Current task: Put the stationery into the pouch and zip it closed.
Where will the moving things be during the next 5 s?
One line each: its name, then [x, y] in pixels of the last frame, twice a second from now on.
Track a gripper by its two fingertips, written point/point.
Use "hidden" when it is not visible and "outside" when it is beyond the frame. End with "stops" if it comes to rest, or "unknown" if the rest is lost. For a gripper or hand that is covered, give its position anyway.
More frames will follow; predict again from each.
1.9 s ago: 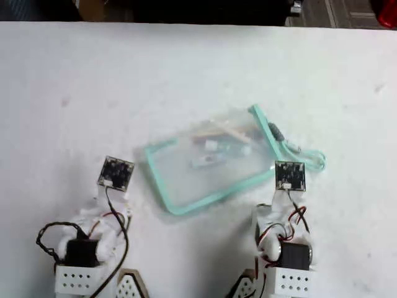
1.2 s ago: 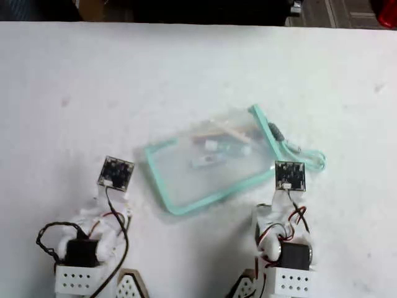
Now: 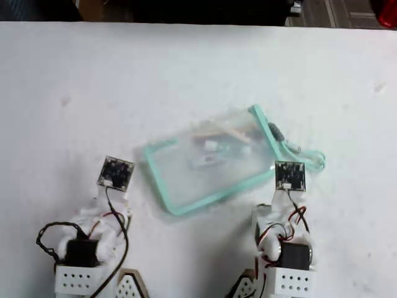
left gripper: [115, 201]/[120, 202] [115, 201]/[120, 202] [115, 201]/[120, 202] [115, 201]/[120, 202] [115, 201]/[120, 202] [115, 201]/[120, 202] [115, 201]/[120, 202] [113, 193]/[117, 194] [102, 164]/[106, 165] [97, 147]/[101, 148] [94, 136]/[97, 137]

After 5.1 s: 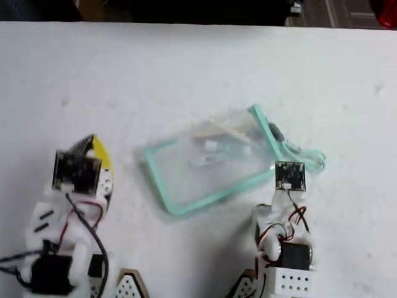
clear zip pouch with mint trim: [213, 161] [213, 161] [213, 161] [213, 161] [213, 161] [213, 161] [213, 161] [213, 161] [213, 161] [209, 167] [198, 182]
left gripper: [93, 134]/[96, 135] [111, 125]/[116, 126] [126, 141]/[133, 143] [128, 144]/[149, 149] [123, 143]/[148, 148] [122, 143]/[148, 148] [122, 139]/[151, 145] [122, 136]/[151, 142] stops
right gripper: [278, 202]/[283, 202] [277, 202]/[282, 202] [271, 192]/[276, 191] [262, 169]/[267, 167] [250, 149]/[255, 147] [247, 154]/[251, 152] [247, 156]/[253, 154] [264, 137]/[273, 134] [272, 128]/[286, 124] [265, 132]/[281, 126] [252, 136]/[268, 128]

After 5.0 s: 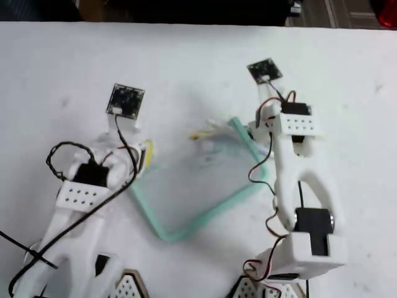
clear zip pouch with mint trim: [198, 182] [198, 182] [198, 182] [197, 174] [196, 173] [190, 188] [180, 210] [175, 222] [161, 183] [153, 153] [150, 143]
left gripper: [122, 135]/[151, 141] [122, 135]/[151, 141] [122, 135]/[151, 141] [145, 134]/[174, 149] [155, 142]/[187, 165] [141, 158]/[183, 189] [140, 165]/[182, 206] [170, 190]/[195, 243] [161, 166]/[171, 182] [150, 141]/[162, 151] [130, 133]/[156, 138]
right gripper: [252, 136]/[268, 128] [253, 139]/[265, 129] [251, 135]/[257, 130] [242, 113]/[249, 109] [231, 110]/[237, 107] [215, 135]/[221, 130] [193, 187]/[200, 174] [185, 206]/[190, 188] [180, 155]/[189, 142] [162, 113]/[170, 106] [157, 104]/[164, 97]

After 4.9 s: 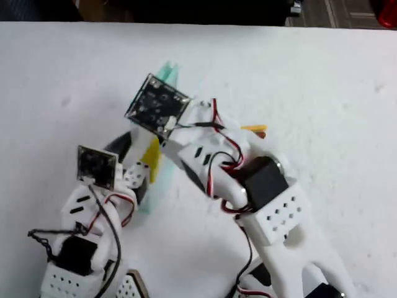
clear zip pouch with mint trim: [151, 142] [147, 149] [152, 156] [155, 155] [156, 153] [155, 153] [155, 149] [156, 145] [152, 147] [148, 153] [146, 153]
left gripper: [131, 131]/[156, 137] [127, 142]/[155, 143] [139, 151]/[159, 150] [139, 153]/[156, 152] [139, 153]/[156, 152] [139, 152]/[157, 151] [138, 148]/[158, 148] [138, 145]/[159, 145] [135, 146]/[164, 147] [128, 155]/[167, 158] [128, 152]/[148, 150]
right gripper: [156, 103]/[163, 96] [161, 109]/[169, 101] [175, 93]/[182, 86] [192, 78]/[199, 72] [197, 78]/[211, 69] [191, 96]/[232, 73] [184, 89]/[220, 69] [177, 82]/[208, 64] [161, 93]/[183, 76] [161, 98]/[184, 81] [215, 76]/[239, 63]

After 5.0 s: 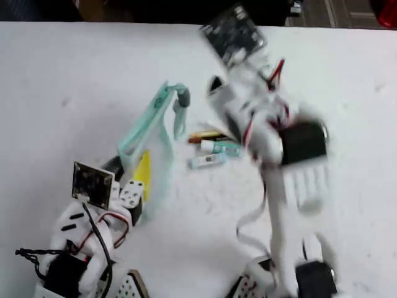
pastel pink and white pen: [241, 140] [241, 140] [241, 140] [244, 124] [246, 107] [229, 96] [181, 91] [133, 87] hidden hidden hidden
left gripper: [128, 152]/[148, 150] [120, 151]/[140, 148] [120, 151]/[140, 148] [120, 151]/[140, 148] [120, 151]/[140, 148] [121, 151]/[141, 149] [124, 151]/[146, 151] [127, 150]/[151, 154] [127, 150]/[153, 156] stops
right gripper: [215, 76]/[239, 63] [223, 129]/[240, 118] [220, 140]/[236, 127] [227, 121]/[240, 112] [235, 102]/[244, 96] [220, 89]/[228, 84] [169, 85]/[179, 79] [118, 82]/[131, 73] [110, 89]/[132, 72] [129, 103]/[166, 73] [167, 114]/[206, 82]

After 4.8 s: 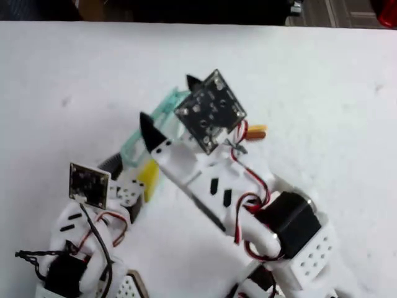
yellow pen: [228, 132] [228, 132] [228, 132] [228, 132] [228, 132] [228, 130] [248, 118] [259, 88] [252, 63] [209, 84] [150, 72]
brown and black marker: [227, 138] [227, 138] [227, 138] [227, 138] [227, 139] [227, 144] [228, 147] stops
left gripper: [127, 150]/[155, 156] [124, 149]/[155, 151] [123, 148]/[155, 148] [122, 148]/[155, 147] [122, 148]/[154, 147] [122, 148]/[154, 147] [122, 148]/[154, 147] [122, 148]/[155, 147] [122, 148]/[156, 147] [120, 148]/[155, 147] [116, 150]/[161, 154]
right gripper: [141, 112]/[187, 74] [205, 117]/[235, 94] [241, 124]/[259, 110] [234, 134]/[249, 120] [232, 139]/[242, 124] [234, 136]/[239, 126] [251, 123]/[254, 117] [264, 96]/[268, 91] [257, 86]/[266, 82] [214, 104]/[225, 96] [150, 94]/[163, 87]

